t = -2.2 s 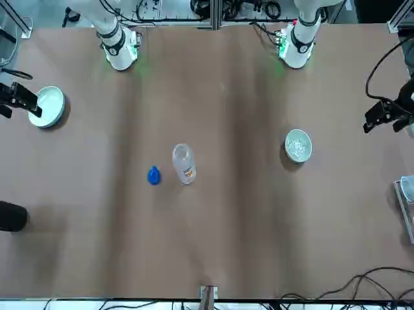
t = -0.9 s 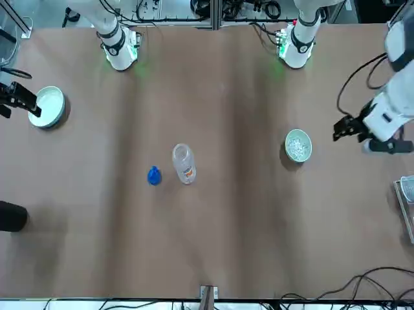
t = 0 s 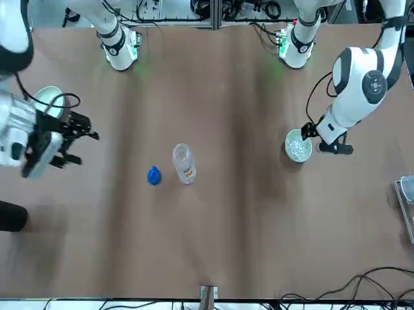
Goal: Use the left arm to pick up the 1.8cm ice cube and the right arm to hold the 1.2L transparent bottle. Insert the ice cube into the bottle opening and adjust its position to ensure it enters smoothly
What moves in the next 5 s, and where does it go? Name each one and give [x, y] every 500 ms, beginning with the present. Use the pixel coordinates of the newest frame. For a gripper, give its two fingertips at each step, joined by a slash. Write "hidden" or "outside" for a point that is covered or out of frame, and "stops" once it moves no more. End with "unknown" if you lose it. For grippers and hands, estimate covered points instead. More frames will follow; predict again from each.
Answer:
ice cube: [296, 147] [296, 147] [296, 147] [296, 147] [296, 147] [296, 147] [299, 150] [305, 155] hidden hidden hidden
left gripper: [98, 138]/[81, 163] [122, 150]/[114, 181] [144, 156]/[142, 186] [158, 155]/[158, 182] [173, 153]/[173, 179] [177, 152]/[179, 178] [179, 152]/[182, 178] stops
right gripper: [303, 139]/[314, 139] [295, 142]/[303, 143] [291, 145]/[300, 147] [292, 145]/[300, 148] [292, 145]/[299, 148] [294, 146]/[299, 148] [298, 150]/[302, 151] [300, 155]/[305, 155] [279, 151]/[285, 153] [243, 138]/[248, 139] [218, 139]/[223, 139]

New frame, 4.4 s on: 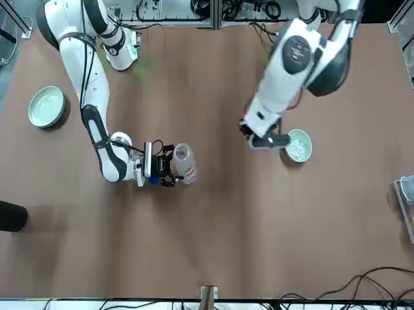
ice cube: hidden hidden hidden [184, 143] [182, 151] [182, 152] hidden hidden hidden hidden hidden
left gripper: [180, 154]/[184, 178] [180, 154]/[184, 178] [180, 155]/[184, 179] [180, 155]/[184, 179] [180, 155]/[184, 179] [180, 155]/[184, 179] [180, 155]/[184, 179] [179, 156]/[182, 180] [177, 156]/[180, 181] [175, 157]/[178, 182] [171, 160]/[170, 186]
right gripper: [248, 138]/[253, 139] [223, 139]/[228, 139] [197, 139]/[203, 139] [181, 143]/[187, 143] [179, 151]/[186, 150] [178, 152]/[188, 151] [172, 152]/[194, 151] [193, 146]/[219, 145] [234, 136]/[262, 135] [281, 123]/[310, 122] [323, 117]/[352, 117]

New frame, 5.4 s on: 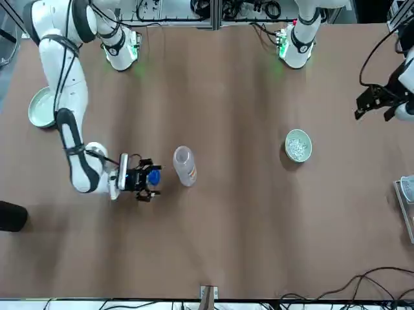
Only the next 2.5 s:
left gripper: [162, 167]/[160, 192] [130, 169]/[132, 197] [108, 162]/[103, 191] [86, 154]/[73, 184] [56, 152]/[30, 167] [26, 140]/[1, 146]
right gripper: [357, 119]/[386, 120] [362, 127]/[392, 129] [358, 126]/[387, 128] [353, 125]/[383, 127] [360, 126]/[390, 127] [358, 124]/[387, 125]

